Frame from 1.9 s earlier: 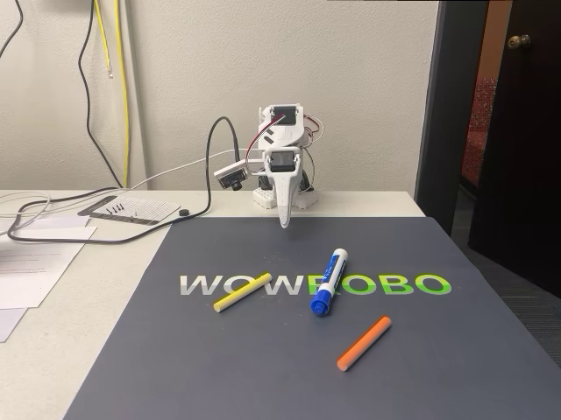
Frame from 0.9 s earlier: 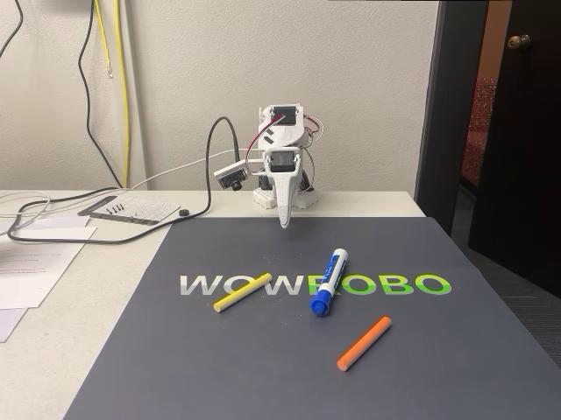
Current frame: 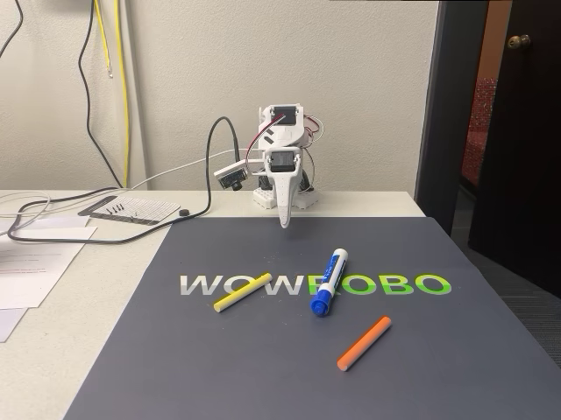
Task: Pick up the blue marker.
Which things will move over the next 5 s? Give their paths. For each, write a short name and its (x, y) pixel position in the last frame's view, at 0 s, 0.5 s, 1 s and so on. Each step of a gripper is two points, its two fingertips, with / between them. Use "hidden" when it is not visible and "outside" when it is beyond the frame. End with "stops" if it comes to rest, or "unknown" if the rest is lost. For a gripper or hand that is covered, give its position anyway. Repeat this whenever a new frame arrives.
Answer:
gripper: (285, 227)/(285, 227) (280, 227)/(280, 227) (272, 213)/(272, 213) (267, 178)/(267, 177) (272, 156)/(272, 155) (289, 156)/(294, 152) (309, 176)/(314, 175) (318, 216)/(335, 215) (323, 229)/(352, 231) (330, 249)/(373, 252) (305, 265)/(352, 270)

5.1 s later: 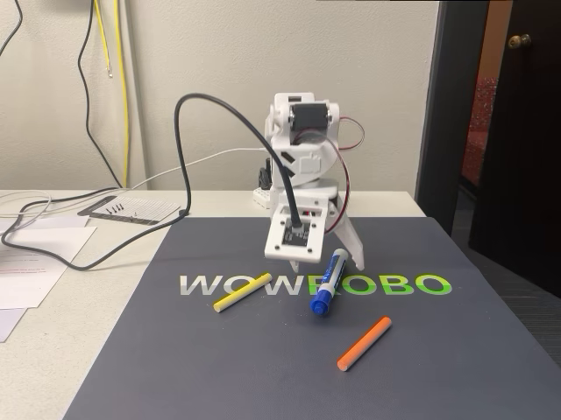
blue marker: (330, 282) (330, 282) (330, 282) (330, 272) (328, 236) (327, 199) (343, 211) (347, 244) (326, 244) (304, 240) (290, 237)
gripper: (302, 269)/(349, 274) (314, 278)/(360, 283) (320, 285)/(353, 289) (324, 288)/(325, 288) (323, 287)/(323, 287) (323, 259)/(323, 259) (318, 189)/(319, 189) (316, 132)/(316, 132) (321, 177)/(336, 174) (303, 177)/(334, 177) (277, 183)/(311, 185)

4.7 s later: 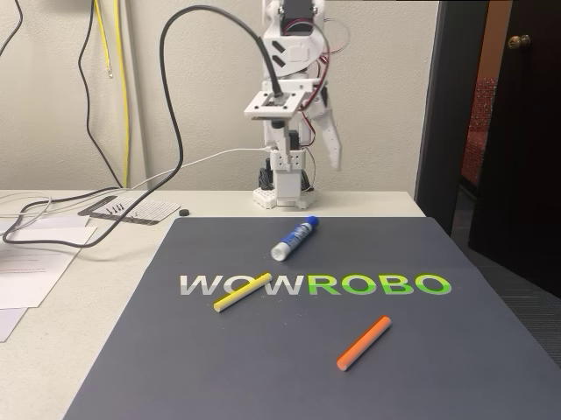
blue marker: (295, 238) (287, 236) (280, 235) (273, 233) (267, 232) (260, 231) (256, 229) (248, 228) (271, 195) (303, 176) (335, 156)
gripper: (294, 174)/(326, 175) (266, 199)/(299, 202) (250, 223)/(283, 226) (251, 233)/(283, 236) (251, 234)/(279, 237) (246, 238)/(260, 240) (238, 242)/(249, 243) (238, 241)/(246, 242) (257, 206)/(264, 207) (272, 183)/(279, 183) (310, 168)/(314, 165)

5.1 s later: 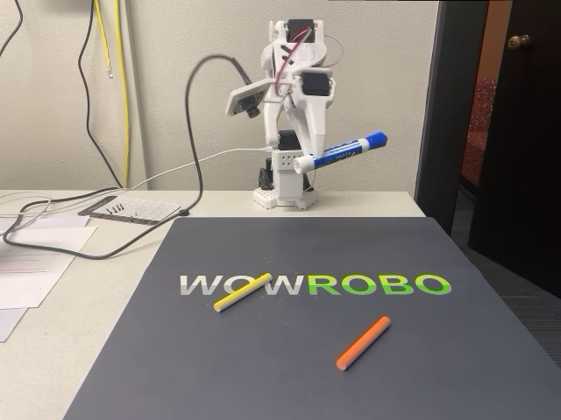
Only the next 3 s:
blue marker: (341, 152) (337, 157) (324, 164) (312, 175) (308, 187) stops
gripper: (316, 165)/(318, 162) (315, 169)/(316, 165) (298, 181)/(298, 176) (283, 188)/(283, 183) (280, 200)/(280, 195) stops

